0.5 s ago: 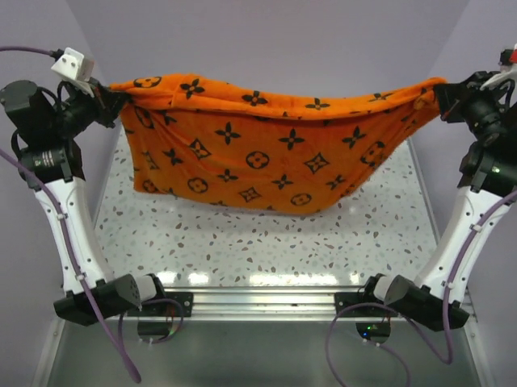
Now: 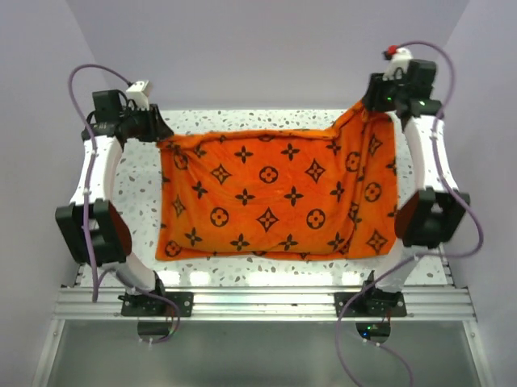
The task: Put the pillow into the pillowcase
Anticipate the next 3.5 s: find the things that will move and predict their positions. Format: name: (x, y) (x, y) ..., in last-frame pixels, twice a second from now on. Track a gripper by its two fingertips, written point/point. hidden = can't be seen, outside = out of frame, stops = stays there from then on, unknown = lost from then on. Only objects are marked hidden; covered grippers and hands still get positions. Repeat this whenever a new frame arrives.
orange patterned pillowcase with pillow: (279, 193) (274, 193) (270, 192) (269, 188) (268, 184) (267, 180) (266, 175) (266, 175)
robot's left gripper: (165, 132)/(172, 132) (168, 123)/(184, 133) (201, 146)/(212, 150) (191, 121)/(207, 130) (210, 132)/(215, 137) (205, 118)/(207, 119) (142, 99)/(166, 106) (156, 179)/(178, 183)
robot's right gripper: (364, 99)/(377, 97) (310, 148)/(324, 139) (297, 186)/(308, 181) (296, 178)/(307, 172) (295, 174)/(307, 168) (297, 169)/(313, 160) (303, 187)/(320, 176) (326, 193)/(348, 187)

